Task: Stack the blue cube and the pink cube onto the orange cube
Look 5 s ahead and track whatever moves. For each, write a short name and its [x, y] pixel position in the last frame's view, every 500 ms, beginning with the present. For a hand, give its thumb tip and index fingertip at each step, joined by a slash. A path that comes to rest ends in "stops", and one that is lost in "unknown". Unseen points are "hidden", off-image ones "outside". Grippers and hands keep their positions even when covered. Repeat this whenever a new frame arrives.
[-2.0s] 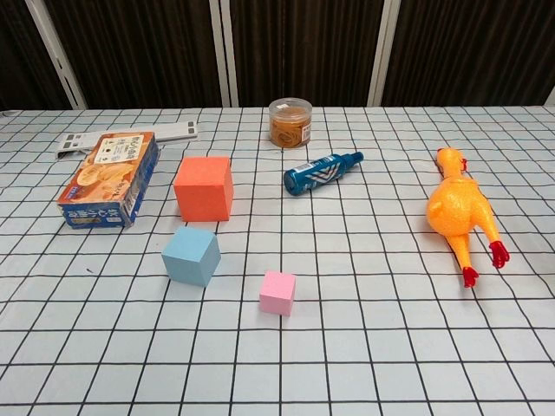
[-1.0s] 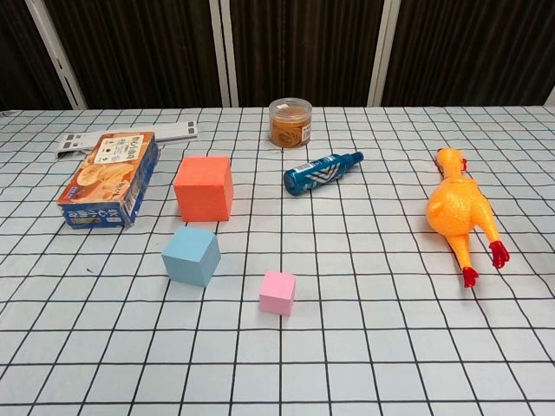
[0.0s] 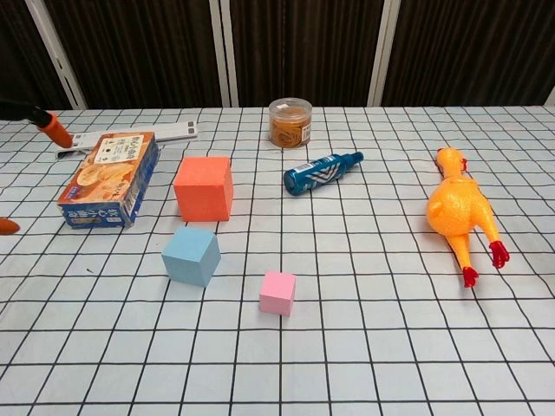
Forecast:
blue cube: [192, 256] [192, 256] [192, 256] [192, 256] [192, 256] [194, 257] [186, 228] [171, 133] [178, 132] [186, 142] [195, 154]
robot hand with orange fingertips: [17, 228]/[69, 146] [142, 251]/[188, 179] [166, 256]/[199, 200] [172, 265]/[202, 215] [171, 270]/[199, 224] [180, 269]/[201, 231] [171, 239]/[189, 201] [162, 141]/[170, 106] [173, 140]/[176, 106] [182, 150]/[186, 119] [192, 162]/[195, 131]

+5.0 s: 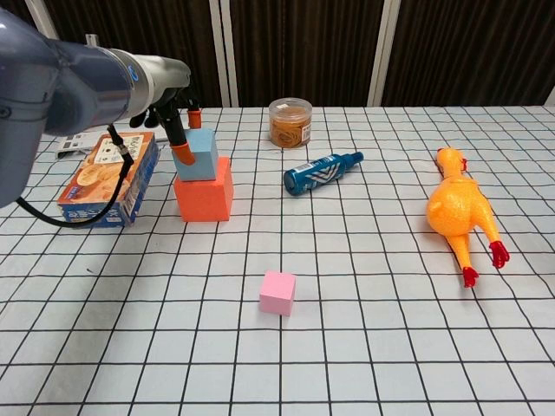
robot hand with orange fingertips: [192, 162]/[195, 131] [192, 160]/[195, 129] [190, 159]/[193, 128] [190, 157]/[193, 124] [191, 138]/[198, 99] [197, 102]/[211, 61] [228, 208]/[251, 167] [242, 271]/[263, 229] [253, 294]/[271, 253] [260, 303]/[277, 263] [264, 307]/[281, 268]

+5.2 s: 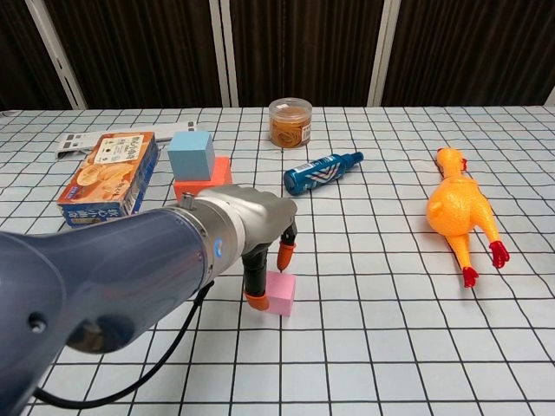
pink cube: [277, 293] [277, 293] [277, 293] [277, 293] [272, 283] [257, 232] [227, 154] [186, 103] [178, 109] [179, 118] [180, 126]
robot hand with orange fingertips: [265, 308]/[281, 270] [267, 305]/[281, 270] [267, 303]/[280, 271] [265, 303]/[278, 272] [260, 291]/[271, 263] [245, 238]/[254, 212] [216, 158]/[222, 134] [174, 105]/[180, 83] [167, 111]/[173, 89] [168, 120]/[173, 100] [170, 128]/[174, 109]

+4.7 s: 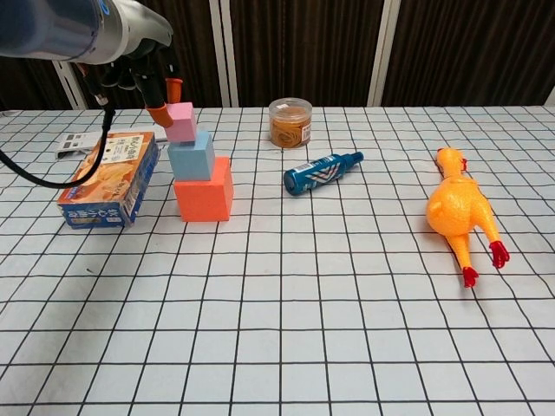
robot hand with orange fingertips: [169, 125]/[174, 105] [170, 131]/[174, 111] [170, 128]/[174, 108] [172, 124]/[177, 103] [171, 120]/[179, 96] [127, 92]/[138, 67] [111, 106]/[124, 81] [130, 141]/[142, 121] [138, 163]/[155, 141] [142, 171]/[160, 150] [148, 176]/[167, 153]

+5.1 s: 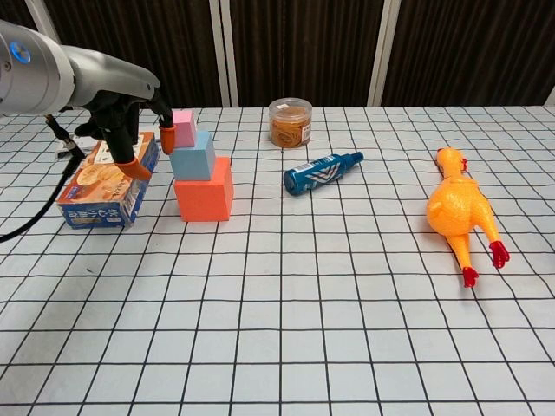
robot hand with orange fingertips: [149, 177]/[168, 153] [143, 179]/[163, 156] [140, 180]/[159, 157] [140, 178]/[157, 156] [138, 177]/[155, 154] [135, 175]/[152, 152] [104, 160]/[128, 132] [82, 154]/[112, 119] [104, 166]/[133, 127] [114, 172]/[143, 133] [120, 174]/[148, 133]

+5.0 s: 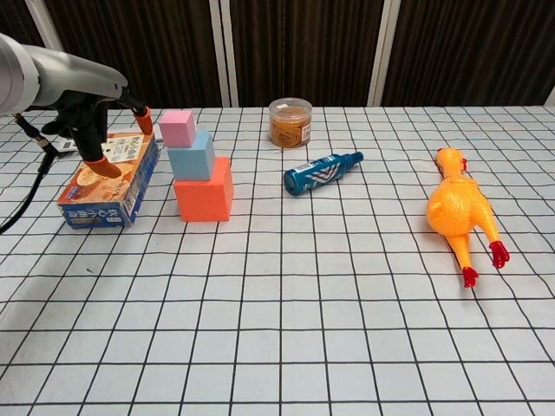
robot hand with orange fingertips: [120, 174]/[148, 133] [126, 177]/[155, 132] [131, 179]/[160, 133] [135, 180]/[164, 133] [138, 179]/[166, 132] [137, 181]/[166, 134] [139, 183]/[166, 136] [135, 182]/[164, 134] [110, 162]/[142, 111] [78, 143]/[115, 88] outside

